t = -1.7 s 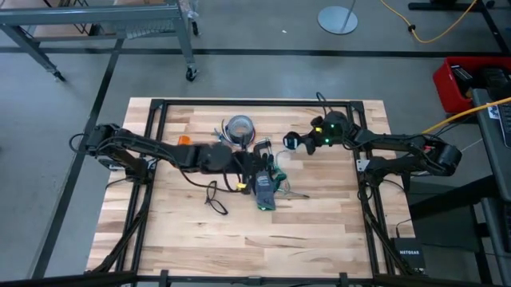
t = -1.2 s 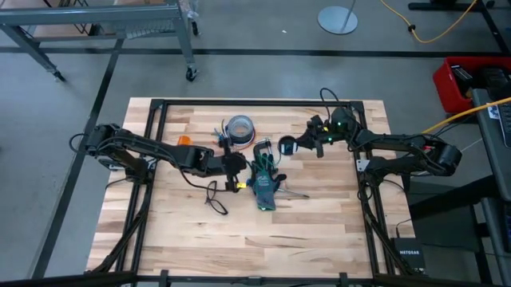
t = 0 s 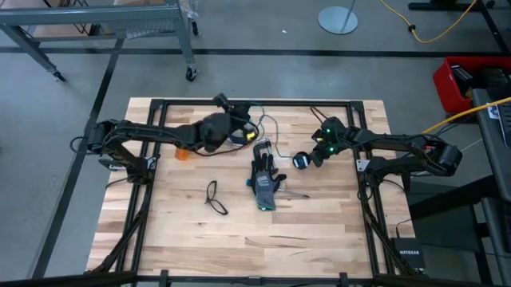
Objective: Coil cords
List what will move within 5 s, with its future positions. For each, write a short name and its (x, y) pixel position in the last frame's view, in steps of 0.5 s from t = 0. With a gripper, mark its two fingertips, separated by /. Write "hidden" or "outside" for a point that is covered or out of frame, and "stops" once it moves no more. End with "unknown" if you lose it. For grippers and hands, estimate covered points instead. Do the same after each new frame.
black wire spool: (301, 160) (301, 160) (301, 159) (300, 158) (295, 153) (291, 148) (292, 151) (293, 152) (291, 151) (292, 153) (294, 157)
green wire: (270, 130) (273, 127) (272, 143) (268, 161) (264, 162) stops
robot's left gripper: (250, 101)/(250, 101) (256, 86)/(256, 86) (234, 76)/(238, 79) (231, 94)/(237, 99) (265, 136)/(267, 143) (269, 140)/(270, 147) (272, 147)/(273, 154) (279, 143)/(280, 150) (279, 144)/(279, 144) (282, 141)/(282, 141) (274, 137)/(274, 138)
robot's right gripper: (307, 159)/(307, 159) (307, 158)/(307, 158) (308, 158)/(308, 158) (307, 156)/(307, 156) (294, 147)/(294, 147) stops

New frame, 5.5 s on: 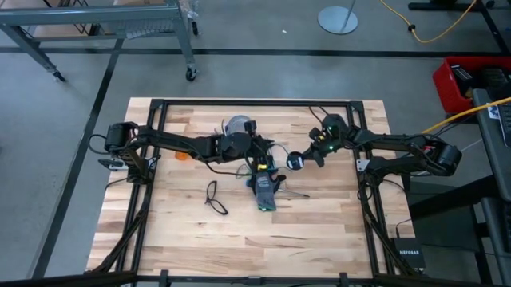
black wire spool: (295, 161) (292, 160) (290, 155) (300, 145) (298, 149) (290, 151) (287, 149) (291, 136) (323, 126) (333, 135) (337, 148)
green wire: (262, 163) (261, 164) (261, 164) (263, 161) (263, 162) (261, 163) (261, 163) (262, 160) (294, 147) (307, 153) (314, 165)
robot's left gripper: (273, 140)/(274, 142) (278, 154)/(278, 154) (278, 163)/(278, 163) (275, 150)/(275, 151) (267, 145)/(267, 146) (261, 144)/(261, 144) (254, 139)/(254, 139) (224, 129)/(224, 129) (207, 139)/(207, 139) (211, 143)/(211, 143) (215, 151)/(215, 151)
robot's right gripper: (300, 158)/(300, 158) (299, 169)/(299, 169) (293, 152)/(293, 152) (302, 143)/(302, 143) (300, 147)/(300, 147) (293, 149)/(293, 149) (292, 146)/(292, 146) (296, 133)/(296, 133) (330, 119)/(330, 119) (365, 128)/(365, 128) (351, 147)/(351, 147)

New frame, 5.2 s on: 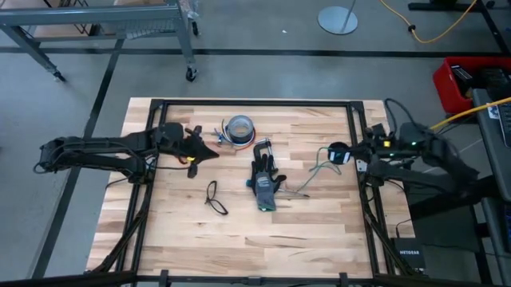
black wire spool: (339, 153) (321, 157) (318, 153) (318, 155) (317, 153) (319, 146) (320, 144) (320, 144) (320, 143) (318, 140) (316, 138)
green wire: (317, 169) (311, 170) (304, 167) (304, 167) (304, 166) (305, 163) (304, 163) (304, 161) stops
robot's left gripper: (219, 156)/(219, 156) (222, 153)/(222, 153) (236, 150)/(236, 150) (265, 151)/(265, 153) (283, 158)/(284, 166) (289, 154)/(291, 161) (295, 153)/(296, 161) (295, 153)/(296, 160) (295, 153)/(297, 160) (295, 153)/(296, 160) (292, 159)/(293, 160)
robot's right gripper: (342, 152)/(342, 152) (322, 156)/(322, 156) (320, 151)/(320, 151) (320, 154)/(320, 154) (319, 148)/(319, 148) (321, 145)/(321, 145) (322, 142)/(322, 142) (323, 142)/(323, 142) (324, 141)/(324, 141) (317, 141)/(317, 141) (317, 140)/(317, 140)

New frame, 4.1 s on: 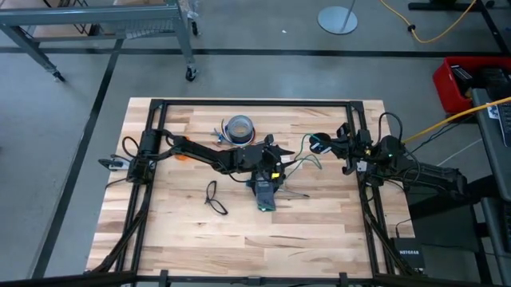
black wire spool: (320, 143) (318, 140) (316, 137) (312, 134) (299, 132) (289, 136) (288, 146) (292, 156) (292, 162) (291, 161) (292, 152)
green wire: (303, 160) (302, 160) (301, 160) (300, 161) (302, 169) (305, 176) (306, 179) (297, 175) (285, 175) (281, 176) (284, 172)
robot's left gripper: (295, 153)/(296, 160) (294, 155)/(295, 160) (292, 159)/(293, 160) (294, 167)/(294, 167) (299, 171)/(299, 171) (306, 175)/(306, 175) (304, 174)/(304, 174) (296, 168)/(296, 168) (282, 166)/(282, 166) (278, 168)/(278, 168) (287, 167)/(287, 167)
robot's right gripper: (323, 141)/(323, 141) (317, 141)/(317, 141) (317, 140)/(317, 140) (316, 132)/(316, 132) (304, 129)/(304, 129) (294, 132)/(294, 132) (293, 145)/(293, 145) (294, 160)/(294, 160) (294, 162)/(294, 162) (296, 160)/(296, 160) (295, 147)/(295, 147)

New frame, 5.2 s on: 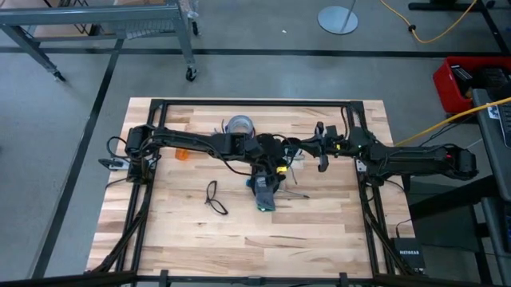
black wire spool: (292, 148) (295, 140) (297, 137) (300, 134) (306, 131) (307, 131) (307, 132) (310, 130) (313, 127) (318, 121) (319, 118)
green wire: (286, 170) (286, 164) (285, 163) (286, 163) (287, 163) (287, 163) (287, 163) (288, 163) (290, 161) (290, 159) (291, 157)
robot's left gripper: (287, 166)/(287, 166) (284, 157)/(284, 159) (281, 157)/(283, 164) (278, 159)/(280, 164) (281, 159)/(282, 163) (285, 157)/(287, 161) (294, 154)/(295, 158) (292, 154)/(294, 158) (298, 151)/(299, 155) (299, 149)/(300, 153) (298, 146)/(299, 150)
robot's right gripper: (296, 141)/(296, 141) (300, 134)/(300, 134) (302, 132)/(302, 132) (305, 128)/(305, 128) (313, 126)/(313, 126) (312, 127)/(312, 127) (312, 127)/(312, 127) (314, 126)/(314, 126) (318, 122)/(318, 122) (324, 117)/(324, 117) (325, 114)/(325, 114)

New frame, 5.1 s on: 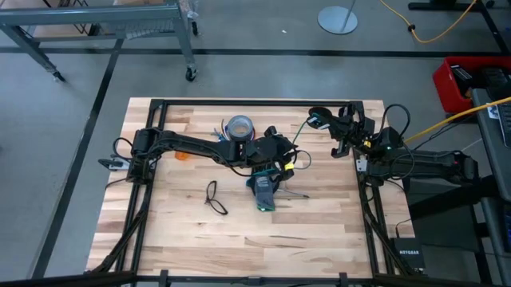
black wire spool: (319, 118) (311, 117) (303, 116) (300, 114) (296, 119) (295, 120) (297, 115) (289, 123) (286, 134) (287, 137) (290, 142)
green wire: (291, 157) (289, 160) (288, 162) (287, 164) (287, 166) (287, 167) (287, 168) (287, 173) stops
robot's left gripper: (298, 146)/(299, 150) (298, 147)/(298, 147) (299, 153)/(299, 153) (300, 158)/(300, 158) (300, 159)/(300, 159) (299, 159)/(299, 159) (302, 162)/(302, 162) (302, 169)/(302, 169) (294, 166)/(294, 166) stops
robot's right gripper: (325, 114)/(325, 114) (324, 113)/(324, 113) (309, 116)/(309, 116) (306, 111)/(306, 111) (301, 119)/(301, 119) (299, 121)/(299, 121) (308, 109)/(308, 109) (294, 123)/(294, 123) (291, 135)/(291, 135) (287, 132)/(287, 132) (286, 135)/(286, 135)

